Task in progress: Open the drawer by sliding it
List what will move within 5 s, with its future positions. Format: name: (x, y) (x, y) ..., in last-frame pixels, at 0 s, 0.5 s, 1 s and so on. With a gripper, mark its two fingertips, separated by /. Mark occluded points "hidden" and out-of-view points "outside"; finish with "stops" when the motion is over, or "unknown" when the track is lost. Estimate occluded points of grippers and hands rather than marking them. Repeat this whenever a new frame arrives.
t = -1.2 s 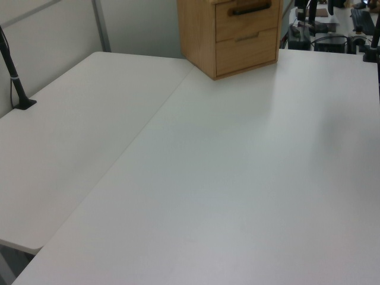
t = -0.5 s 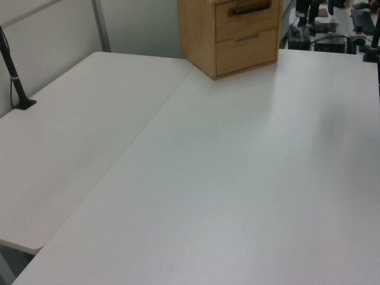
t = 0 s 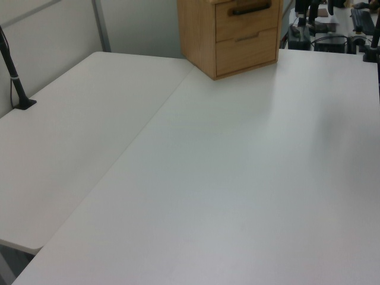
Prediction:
wooden drawer with black handle: (234, 11) (234, 11) (234, 11) (234, 11) (234, 11) (234, 11) (234, 11) (234, 11) (234, 11) (238, 13) (249, 18)
gripper: (314, 17)/(303, 25) (311, 16)/(301, 24) (294, 7)/(291, 17) outside/(278, 11) outside/(262, 15) outside/(255, 16) (248, 5)/(255, 22) (248, 9)/(251, 16) (248, 9)/(250, 13) (252, 11)/(253, 15) (267, 18)/(268, 22)

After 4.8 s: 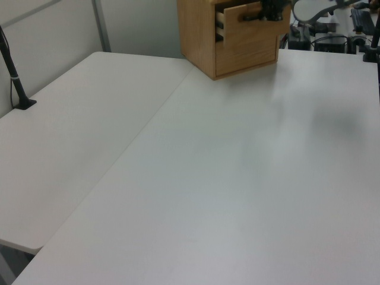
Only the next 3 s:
wooden drawer with black handle: (243, 15) (257, 22) stops
gripper: (258, 14)/(259, 18) (275, 19)/(276, 20) (291, 28)/(293, 30) (296, 31)/(297, 36) (303, 33)/(295, 42) (306, 34)/(299, 43) (304, 38)/(297, 45)

